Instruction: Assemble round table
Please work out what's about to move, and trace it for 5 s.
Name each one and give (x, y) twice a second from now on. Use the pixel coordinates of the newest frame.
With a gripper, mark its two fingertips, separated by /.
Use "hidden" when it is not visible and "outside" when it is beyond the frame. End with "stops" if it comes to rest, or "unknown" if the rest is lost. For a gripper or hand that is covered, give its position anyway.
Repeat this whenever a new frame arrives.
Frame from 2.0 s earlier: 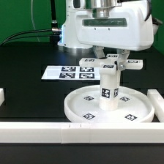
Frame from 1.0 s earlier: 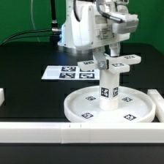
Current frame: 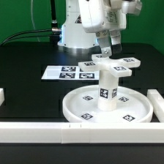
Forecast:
gripper: (117, 52)/(111, 55) (118, 48)/(131, 50) (111, 50)/(137, 48) (111, 51)/(144, 47) (109, 53)/(139, 47) (109, 55)/(132, 48) (108, 58)/(120, 50) (102, 66)/(113, 57) (102, 70)/(113, 61) (104, 69)/(111, 62) (101, 68)/(113, 62)

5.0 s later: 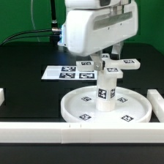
white cross-shaped table base: (108, 66) (110, 66) stops
white cylindrical table leg: (106, 91) (109, 91) (109, 91) stops
white round tabletop: (106, 108) (108, 107) (109, 107) stops
gripper: (101, 68)/(113, 62) (101, 66)/(121, 64) (101, 65)/(122, 65) (103, 64)/(120, 67) (105, 64)/(118, 67) (110, 64)/(114, 68) (114, 64)/(109, 69) (116, 52)/(112, 58) (113, 53)/(117, 59) (108, 55)/(127, 57) (101, 56)/(133, 55)

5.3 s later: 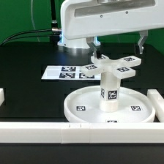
gripper: (102, 57)/(135, 53) (101, 60)/(131, 53) (105, 61)/(126, 52) (108, 63)/(118, 55) (107, 71)/(114, 61) (108, 69)/(113, 62) (105, 69)/(115, 63) (102, 67)/(120, 64) (100, 66)/(121, 65) (101, 65)/(121, 67) (105, 64)/(118, 68)

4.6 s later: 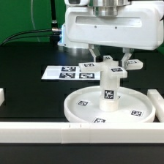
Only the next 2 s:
gripper: (102, 64)/(120, 67) (106, 64)/(117, 68) (111, 64)/(114, 69) (115, 64)/(109, 69) (118, 63)/(107, 69)

